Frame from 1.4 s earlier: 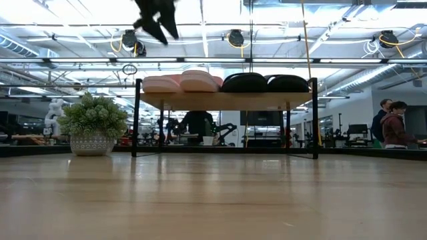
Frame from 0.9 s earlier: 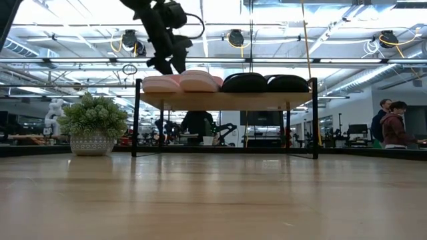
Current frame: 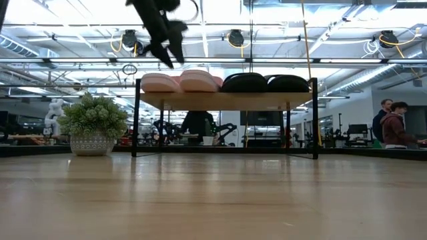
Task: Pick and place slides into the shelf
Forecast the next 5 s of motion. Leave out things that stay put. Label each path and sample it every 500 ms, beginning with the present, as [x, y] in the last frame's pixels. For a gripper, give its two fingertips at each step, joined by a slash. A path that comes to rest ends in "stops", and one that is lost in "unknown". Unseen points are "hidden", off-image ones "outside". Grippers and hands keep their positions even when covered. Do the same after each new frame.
robot's left gripper: [172, 67]/[182, 64] outside outside [85, 5]/outside [95, 21]/[88, 1] [90, 28]/[87, 11] [91, 40]/[88, 24] [88, 51]/[83, 33] [92, 58]/[87, 43] [102, 44]/[91, 23] [103, 64]/[94, 47]
robot's right gripper: outside outside outside outside outside outside outside/[311, 4] [335, 7]/[330, 15] [329, 29]/[324, 36] [344, 21]/[338, 29] [342, 35]/[335, 43]

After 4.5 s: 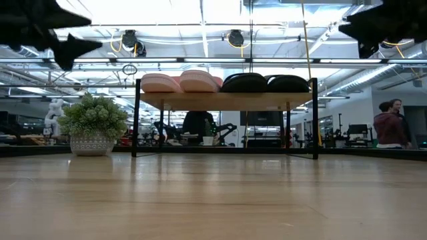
robot's left gripper: [102, 44]/[91, 23] [103, 64]/[94, 47] [103, 69]/[93, 53] [103, 66]/[93, 49] stops
robot's right gripper: [344, 21]/[338, 29] [342, 35]/[335, 43] [337, 49]/[331, 55] [347, 50]/[337, 56] stops

